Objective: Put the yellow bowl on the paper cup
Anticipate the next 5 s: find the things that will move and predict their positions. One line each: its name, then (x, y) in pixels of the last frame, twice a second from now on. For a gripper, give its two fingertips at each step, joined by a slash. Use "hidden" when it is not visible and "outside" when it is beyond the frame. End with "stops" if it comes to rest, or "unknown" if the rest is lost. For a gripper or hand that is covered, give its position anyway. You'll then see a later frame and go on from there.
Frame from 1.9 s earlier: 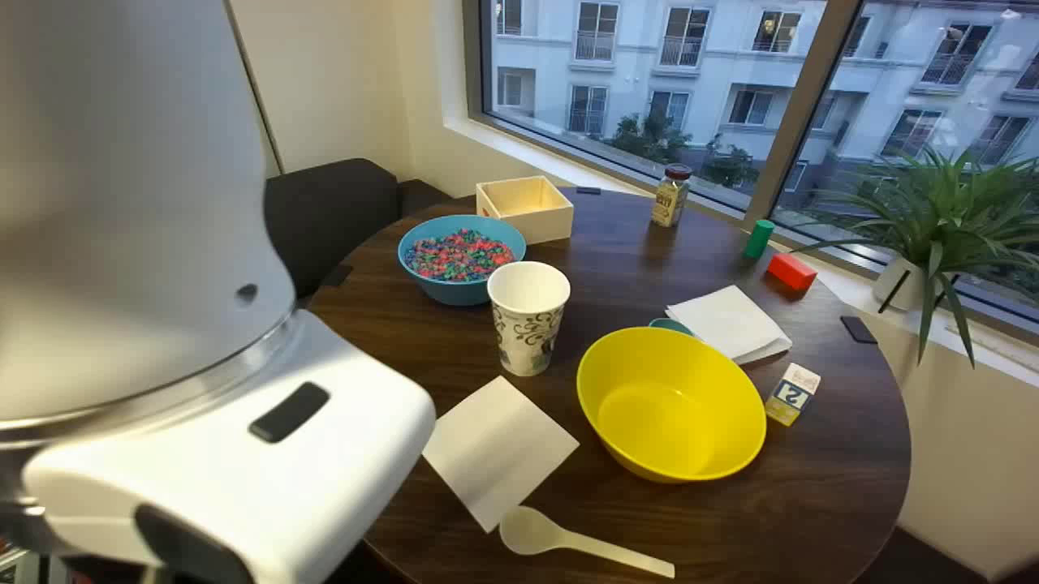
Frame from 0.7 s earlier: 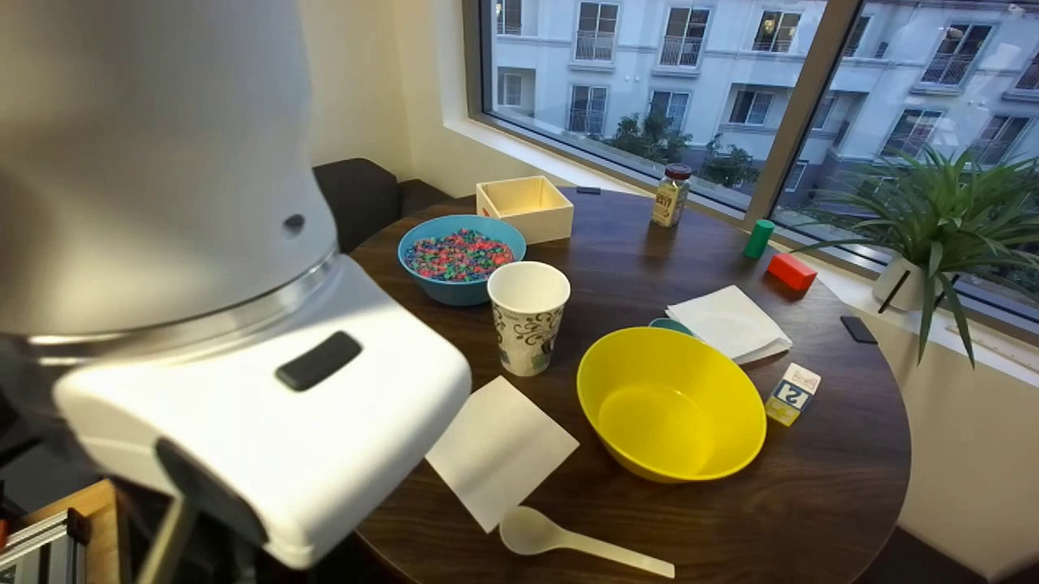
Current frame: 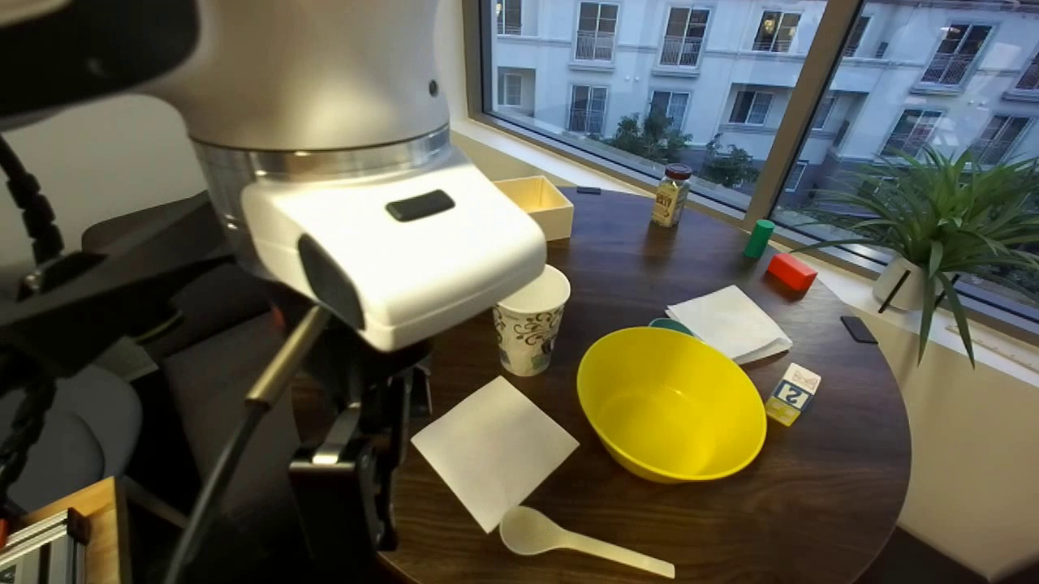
yellow bowl: (670, 404) (670, 404) (670, 404) (670, 404) (670, 404) (670, 404) (670, 404) (670, 404) (670, 404) (671, 403) (681, 386)
gripper: (383, 545)/(416, 422) (390, 534)/(420, 416) (391, 534)/(420, 415) (463, 534)/(476, 413) (555, 508)/(563, 394) (557, 531)/(578, 420) (597, 530)/(612, 422) (611, 530)/(625, 429) (616, 512)/(634, 426) (633, 485)/(640, 456) (649, 459)/(651, 451)

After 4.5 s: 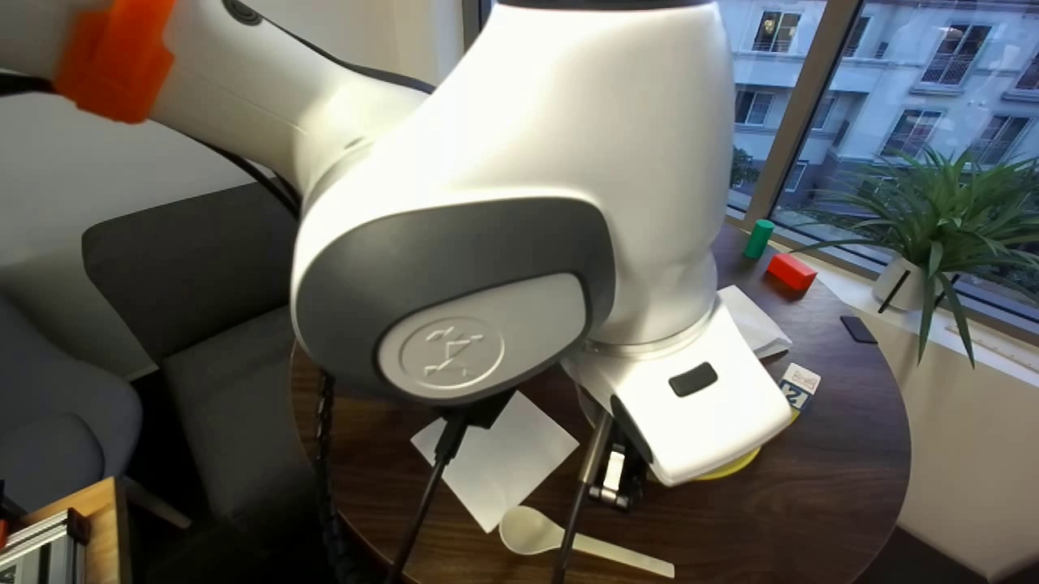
yellow bowl: (670, 404) (680, 387) (690, 370) (700, 349) (695, 278) (643, 225) (591, 214) (556, 225) (529, 237) (536, 245) (523, 245)
gripper: (632, 488)/(640, 454) (648, 460)/(650, 452) (667, 443)/(669, 438) (684, 412)/(685, 406) (687, 331)/(688, 325) (629, 270)/(629, 264) (569, 258)/(571, 252) (518, 274)/(520, 268) (499, 295)/(501, 289) stops

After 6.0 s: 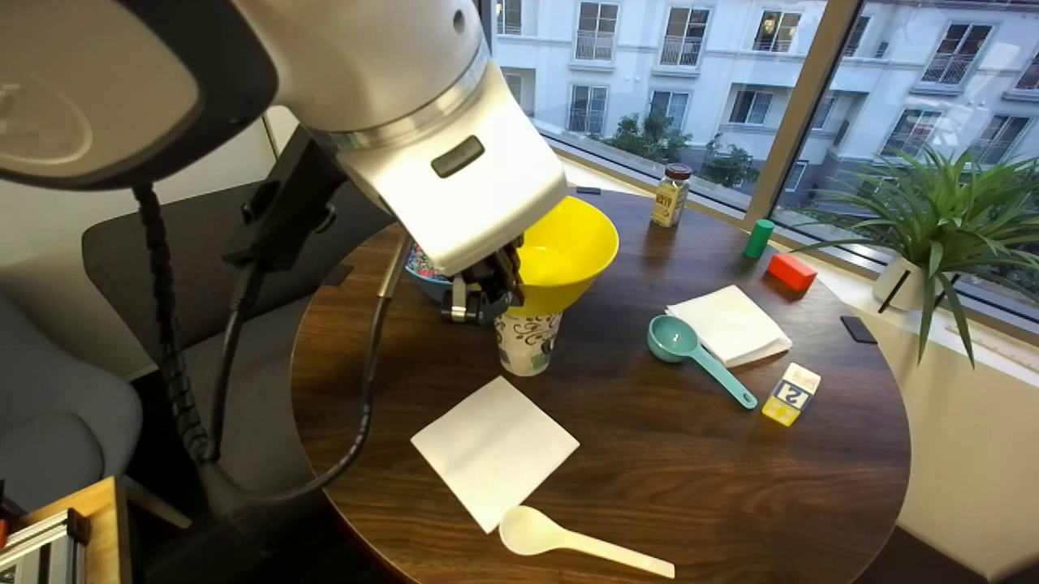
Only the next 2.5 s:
gripper: (512, 303)/(513, 297) (514, 305)/(515, 300) (509, 321)/(518, 283) (507, 333)/(526, 246) (510, 272)/(526, 180) (492, 238)/(509, 145)

